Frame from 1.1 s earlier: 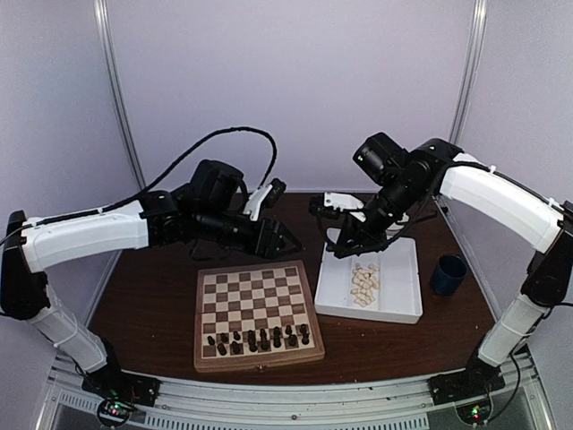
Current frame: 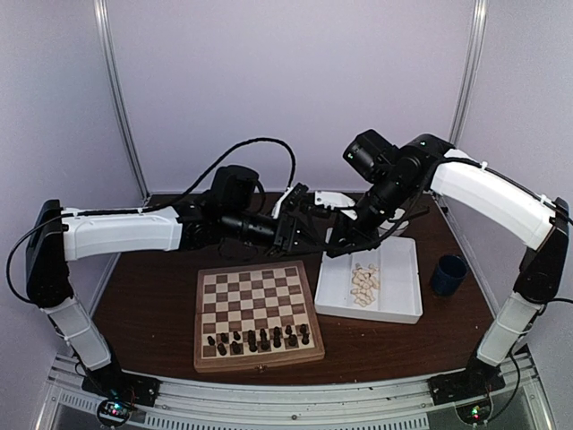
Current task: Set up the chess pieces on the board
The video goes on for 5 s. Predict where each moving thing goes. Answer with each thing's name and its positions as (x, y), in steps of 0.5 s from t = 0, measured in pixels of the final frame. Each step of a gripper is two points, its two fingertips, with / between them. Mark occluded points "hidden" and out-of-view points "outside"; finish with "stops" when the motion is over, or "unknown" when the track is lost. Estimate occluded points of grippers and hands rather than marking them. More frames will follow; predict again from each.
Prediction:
dark brown chess piece: (327, 247) (327, 234) (328, 221) (329, 207) (327, 207) (324, 198) (294, 241) hidden hidden hidden hidden
robot's left gripper: (320, 249)/(324, 247) (323, 245)/(325, 243) (315, 214)/(317, 213) (317, 207)/(319, 206) (317, 207)/(318, 205) (313, 211)/(320, 207) (223, 208)/(248, 204) (162, 224)/(195, 223) (150, 232)/(184, 232) (148, 238)/(181, 238) (141, 244)/(174, 245)
robot's right gripper: (329, 256)/(330, 251) (331, 254)/(331, 245) (339, 213)/(338, 220) (330, 197)/(327, 208) (329, 202)/(326, 208) (328, 201)/(327, 204) (309, 206)/(310, 205) (256, 319)/(256, 314) (223, 355)/(220, 349) (208, 347)/(205, 340) (210, 346)/(207, 340)

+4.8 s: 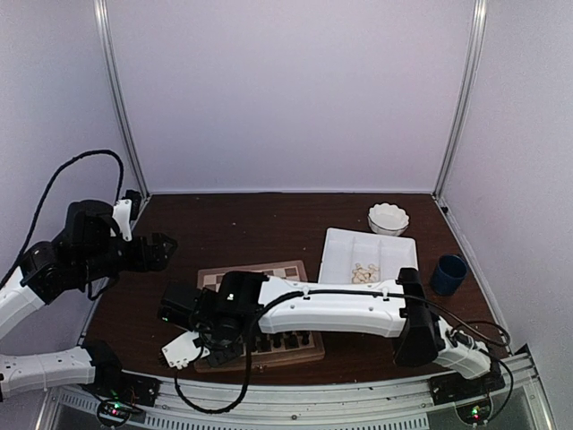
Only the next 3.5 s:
robot's left gripper: (143, 242)/(176, 243) (141, 246)/(174, 248) (141, 247)/(173, 249) (142, 250)/(175, 252) (143, 251)/(176, 253) (157, 236)/(192, 245) (158, 217)/(193, 228) (160, 216)/(195, 226)
robot's right gripper: (210, 347)/(206, 340) (209, 346)/(206, 340) (212, 351)/(209, 344) (214, 352)/(207, 339) (213, 354)/(205, 339) (248, 291)/(242, 264) (361, 198)/(382, 170) (408, 188)/(438, 178)

